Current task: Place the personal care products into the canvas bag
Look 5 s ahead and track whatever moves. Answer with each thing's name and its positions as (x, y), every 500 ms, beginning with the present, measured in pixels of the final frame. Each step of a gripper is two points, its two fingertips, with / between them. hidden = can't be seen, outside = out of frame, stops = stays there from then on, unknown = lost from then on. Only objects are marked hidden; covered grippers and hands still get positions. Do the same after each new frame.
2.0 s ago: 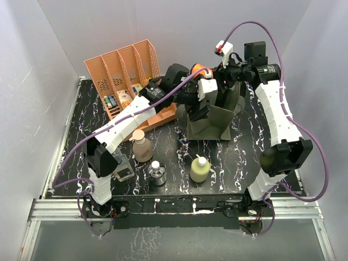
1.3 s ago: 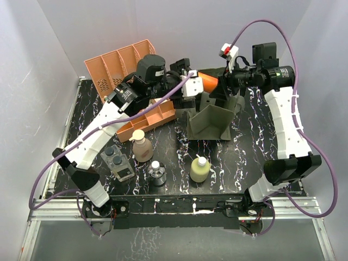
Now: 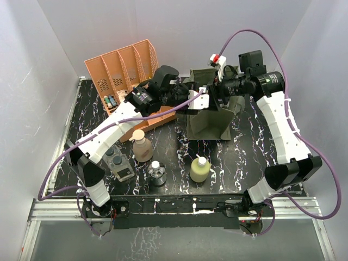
orange bottle with blue cap: hidden (195, 88) (191, 84) (191, 84) (191, 85) (191, 85) (191, 86) (203, 93) (208, 91) (210, 83) (211, 87)
left gripper: (195, 113)/(194, 89) (184, 104)/(181, 86) (182, 98)/(178, 84) (182, 99)/(178, 84) (183, 99)/(179, 84) (183, 99)/(179, 85) (186, 101)/(181, 85) (193, 97)/(188, 81) (197, 97)/(193, 80) (198, 104)/(195, 88) (200, 118)/(198, 105)
right gripper: (210, 105)/(208, 90) (206, 94)/(211, 81) (206, 87)/(213, 77) (205, 82)/(209, 76) (204, 82)/(207, 77) (203, 81)/(205, 77) (203, 80)/(206, 76) (210, 79)/(211, 75) (213, 73)/(215, 69) (215, 66)/(217, 62) (214, 73)/(215, 69)

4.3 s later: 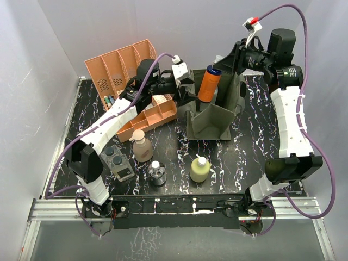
orange bottle with blue cap: (209, 83) (213, 82) (207, 96) (205, 103) (203, 107) stops
left gripper: (198, 98)/(194, 82) (200, 116)/(196, 102) (202, 122)/(201, 111) (202, 121)/(201, 115) (201, 122)/(201, 118) (201, 123)/(201, 119) (201, 123)/(201, 120) (201, 122)/(201, 119) (187, 118)/(186, 108) (163, 130)/(159, 119) (145, 142)/(137, 134)
right gripper: (215, 65)/(216, 61) (216, 67)/(218, 63) (208, 84)/(210, 80) (207, 93)/(208, 88) (206, 97)/(206, 93) (206, 99)/(207, 95) (206, 101)/(207, 94) (208, 94)/(204, 85) (214, 98)/(207, 87) (214, 100)/(206, 90) (213, 102)/(205, 93)

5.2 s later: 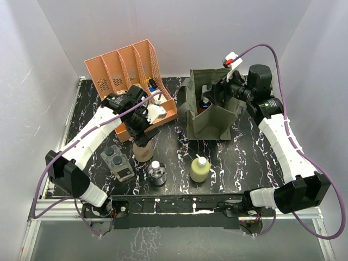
tan pump bottle: (142, 147) (142, 147) (146, 116) (154, 96) (178, 84) (199, 88) (211, 93) (217, 100) (216, 106) (216, 108) (216, 109)
left gripper: (146, 143)/(136, 137) (141, 141)/(137, 137) (145, 113)/(140, 108) (155, 88)/(150, 83) (180, 71)/(175, 68) (204, 74)/(199, 72) (215, 79)/(209, 77) (221, 86)/(215, 84) (221, 93)/(215, 91) (221, 98)/(215, 96) (220, 100)/(214, 99)
right gripper: (213, 103)/(205, 94) (214, 107)/(206, 97) (219, 116)/(210, 108) (220, 118)/(214, 111) (219, 115)/(215, 111) (220, 117)/(216, 114) (220, 121)/(217, 118) stops

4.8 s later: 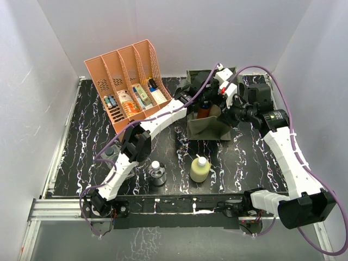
left gripper: (220, 100)/(214, 98) (220, 101)/(214, 99) (221, 101)/(214, 99) (222, 99)/(213, 96) (225, 92)/(214, 87) (201, 96)/(193, 90) (158, 111)/(152, 103) (150, 119)/(144, 111) (145, 124)/(138, 115) stops
right gripper: (221, 122)/(217, 119) (221, 122)/(217, 119) (221, 122)/(217, 119) (221, 122)/(218, 119) (221, 122)/(218, 119) (223, 123)/(216, 118) (223, 129)/(213, 119) (214, 155)/(207, 145) (207, 171)/(202, 161) (205, 168)/(200, 160) (203, 166)/(198, 159)

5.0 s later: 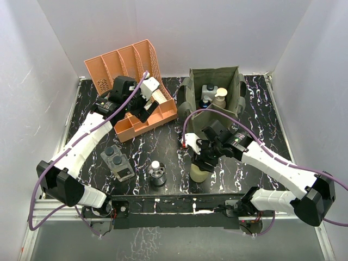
yellow-green pump bottle: (200, 169) (200, 169) (196, 162) (186, 142) (182, 101) (207, 76) (212, 83) (214, 90) (211, 95) (209, 101) (208, 109)
left gripper: (146, 121)/(139, 113) (146, 122)/(139, 113) (148, 121)/(141, 112) (152, 116)/(145, 108) (150, 113)/(143, 105) (162, 114)/(156, 105) (182, 118)/(177, 109) (199, 122)/(195, 114) (200, 125)/(198, 120) (201, 128)/(200, 124) (201, 129)/(200, 125)
right gripper: (203, 166)/(198, 159) (203, 164)/(198, 160) (200, 156)/(196, 152) (193, 137)/(189, 132) (187, 96)/(183, 90) (211, 69)/(206, 64) (215, 74)/(210, 70) (217, 80)/(212, 77) (215, 87)/(210, 83) (213, 94)/(208, 90) (211, 101)/(206, 98)

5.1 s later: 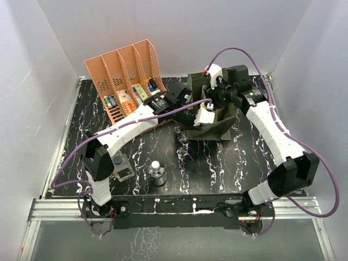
yellow-green pump bottle: (208, 110) (207, 115) (206, 117) hidden hidden hidden (203, 119) stops
left gripper: (201, 129)/(200, 126) (201, 127)/(200, 123) (201, 126)/(200, 122) (201, 124)/(200, 121) (201, 124)/(200, 120) (201, 124)/(200, 120) (201, 126)/(200, 122) (201, 126)/(199, 121) (192, 131)/(189, 118) (163, 157)/(161, 142) (158, 172)/(157, 158)
right gripper: (211, 103)/(206, 99) (210, 107)/(205, 103) (210, 109)/(205, 105) (209, 110)/(204, 106) (207, 111)/(203, 107) (207, 112)/(202, 108) (210, 109)/(204, 102) (216, 102)/(208, 91) (218, 102)/(210, 91) (218, 103)/(210, 92) (219, 105)/(211, 95)

